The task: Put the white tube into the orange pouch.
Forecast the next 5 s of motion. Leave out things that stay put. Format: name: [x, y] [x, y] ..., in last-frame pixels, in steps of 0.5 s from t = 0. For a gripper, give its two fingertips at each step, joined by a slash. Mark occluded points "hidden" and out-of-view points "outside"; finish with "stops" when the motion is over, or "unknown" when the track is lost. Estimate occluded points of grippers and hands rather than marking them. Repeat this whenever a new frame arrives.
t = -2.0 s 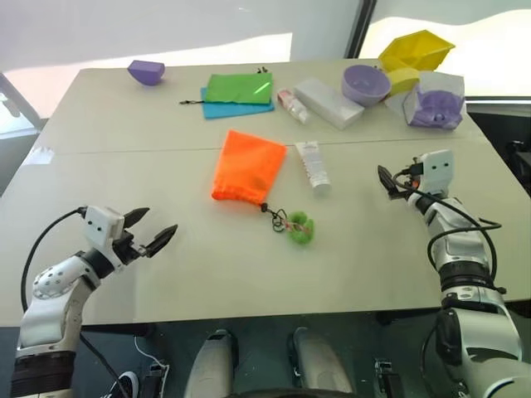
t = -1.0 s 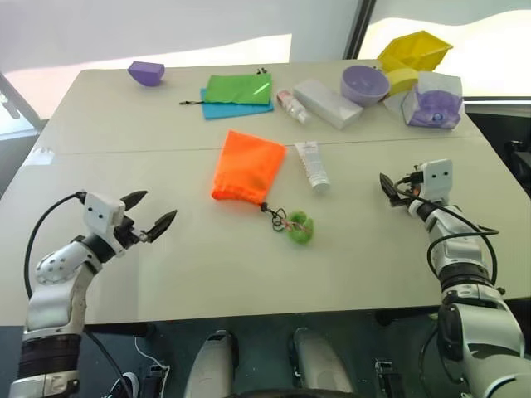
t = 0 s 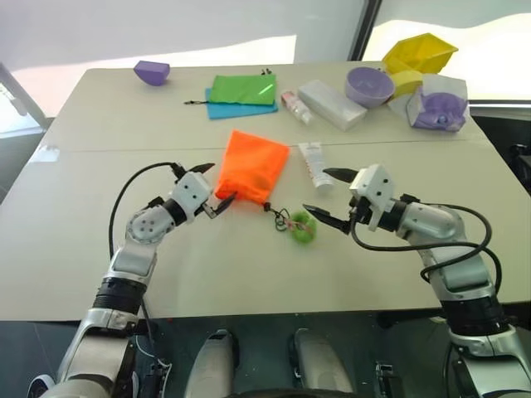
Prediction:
left gripper: [215, 163]/[236, 192] [214, 167]/[226, 180] [220, 176]/[229, 187] [217, 180]/[224, 192] [227, 173]/[233, 187] [226, 172]/[231, 184] [225, 171]/[227, 179] [225, 176]/[226, 182] [227, 191]/[229, 197] [231, 192]/[233, 198] [233, 191]/[234, 196]
right gripper: [302, 205]/[322, 170] [304, 203]/[324, 169] [304, 201]/[325, 169] [304, 201]/[325, 169] [304, 201]/[325, 169] [303, 201]/[325, 169] [303, 201]/[325, 169] [303, 200]/[324, 168] [304, 196]/[326, 165] [307, 184]/[333, 159] [309, 178]/[337, 160]

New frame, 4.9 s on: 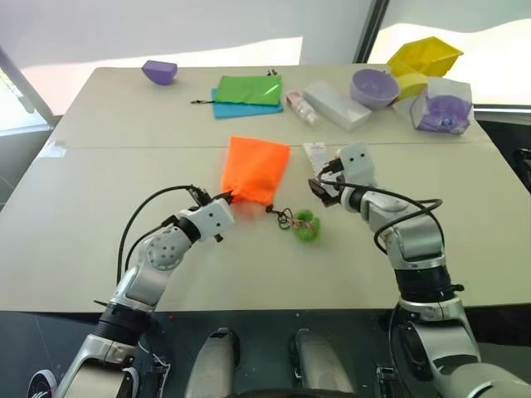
white tube: [321, 167] [320, 165] [319, 165] [312, 162] [289, 180] [268, 202] [264, 208] [266, 205] [267, 201] [261, 192] [258, 184]
left gripper: [233, 191]/[234, 196] [234, 190]/[235, 196] [234, 190]/[235, 196] [235, 190]/[236, 196] [234, 188]/[235, 194] [226, 185]/[228, 191] [229, 188]/[232, 193] [234, 190]/[236, 196] [239, 192]/[241, 198] stops
right gripper: [309, 179]/[336, 159] [313, 175]/[339, 163] [313, 182]/[334, 175] [312, 184]/[334, 175] [299, 206]/[321, 192] [279, 226]/[299, 211] [274, 231]/[293, 216] [273, 226]/[292, 212] [271, 221]/[290, 207] [261, 212]/[280, 201] [255, 204]/[272, 193]

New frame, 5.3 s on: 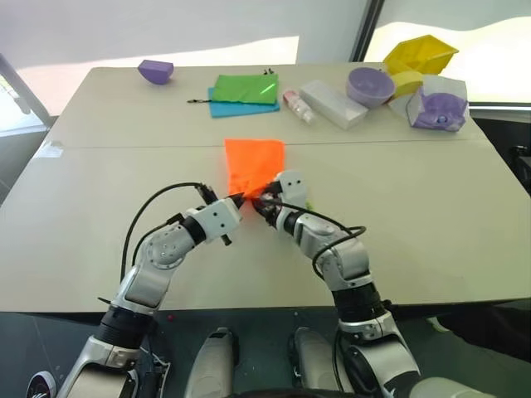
green pom-pom charm: [300, 211] hidden hidden hidden hidden [299, 216] [300, 210] [306, 202] [313, 194] [325, 183] [341, 163]
left gripper: [244, 193]/[246, 198] [244, 193]/[246, 198] [243, 191]/[245, 196] [241, 189]/[243, 194] [240, 196]/[241, 201] [236, 203]/[237, 208] [235, 200]/[242, 211] [234, 194]/[249, 214] [238, 189]/[257, 216] [257, 177]/[276, 207] [275, 168]/[293, 197]
right gripper: [251, 199]/[267, 189] [246, 196]/[261, 185] [239, 194]/[257, 180] [230, 193]/[255, 175] [251, 205]/[273, 185] [275, 221]/[296, 196] [285, 220]/[304, 200] [295, 207]/[307, 196] [303, 197]/[312, 191] [314, 188]/[323, 181] [330, 168]/[339, 162]

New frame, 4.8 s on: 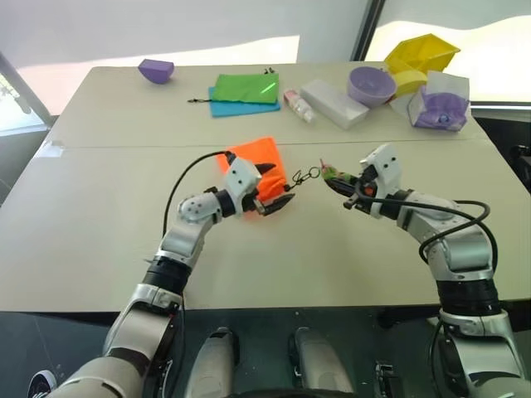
green pom-pom charm: [335, 174] [350, 147] [343, 149] [337, 151] [332, 153] [331, 153] [330, 153] [328, 154] [339, 148] [357, 137] [363, 142]
left gripper: [276, 165]/[295, 194] [273, 172]/[290, 201] [280, 168]/[297, 192] [286, 167]/[305, 185] [295, 168]/[313, 182] [299, 174]/[313, 187] [298, 174]/[309, 185] [299, 175]/[305, 181] [289, 179]/[293, 184] [274, 186]/[277, 193] [264, 187]/[268, 198]
right gripper: [324, 180]/[334, 173] [338, 151]/[347, 145] [330, 153]/[340, 147] [326, 155]/[335, 150] [321, 158]/[330, 152] [319, 158]/[328, 152] [318, 159]/[327, 153] [316, 160]/[326, 154] [329, 153]/[338, 148] [349, 141]/[358, 137] [357, 142]/[368, 136]

